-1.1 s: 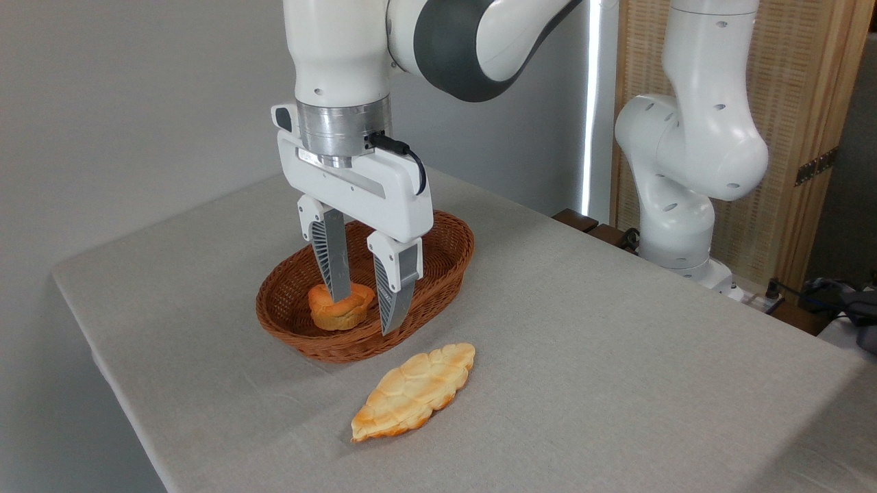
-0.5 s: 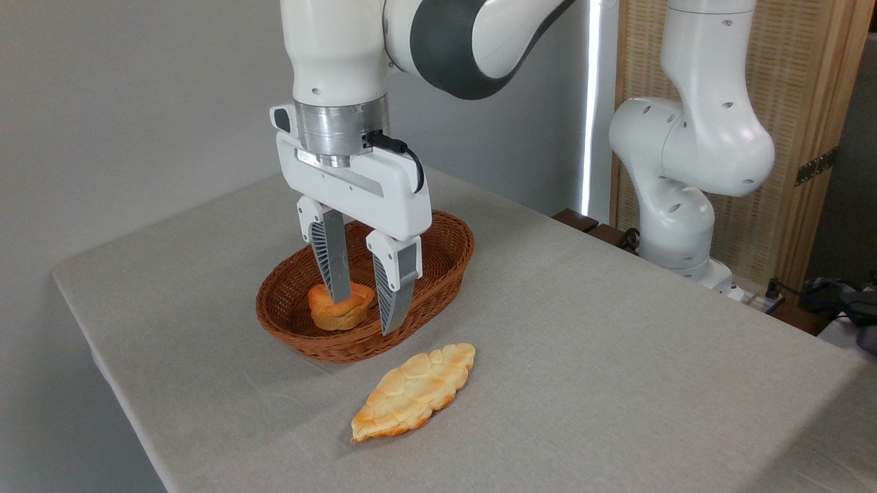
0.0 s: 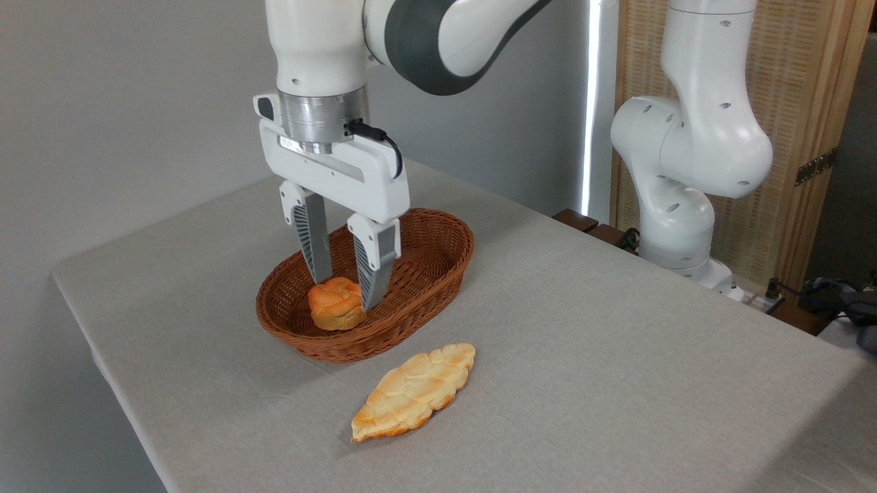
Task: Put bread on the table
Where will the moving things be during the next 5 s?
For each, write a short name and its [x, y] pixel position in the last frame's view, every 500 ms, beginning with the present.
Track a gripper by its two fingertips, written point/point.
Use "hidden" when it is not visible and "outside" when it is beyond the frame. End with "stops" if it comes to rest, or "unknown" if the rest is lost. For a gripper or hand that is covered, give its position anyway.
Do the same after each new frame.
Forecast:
round golden bread bun: [341, 304] [341, 304] [341, 304] [342, 301] [343, 302] [342, 303] [338, 291] [379, 279] [497, 302] [569, 316] [546, 320]
robot gripper: [321, 283]/[369, 311] [300, 274]/[338, 304] [323, 290]/[355, 318] [326, 294]/[356, 322] [327, 295]/[355, 320] [328, 295]/[347, 313] [323, 283]/[343, 300] [351, 267]/[378, 288] [420, 290]/[454, 315] [451, 301]/[493, 331] [404, 285]/[448, 322]

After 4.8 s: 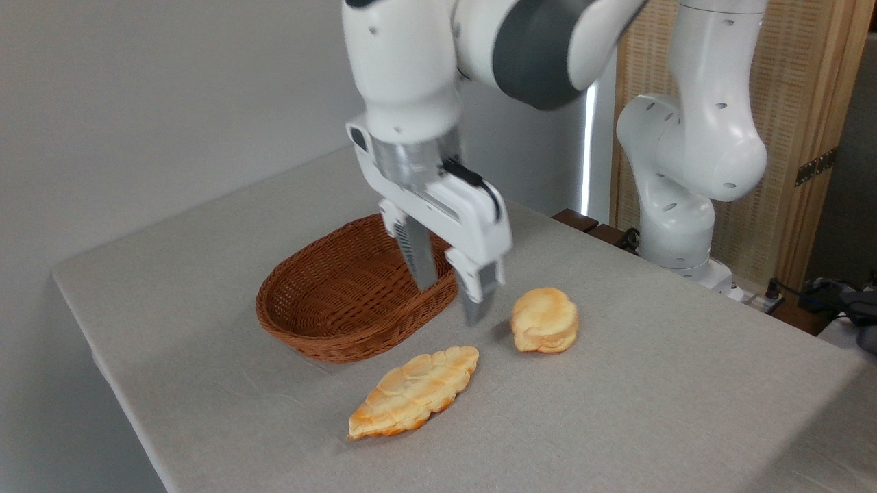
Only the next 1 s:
robot gripper: [426, 290]/[473, 326] [371, 277]/[410, 315] [365, 281]/[411, 315]

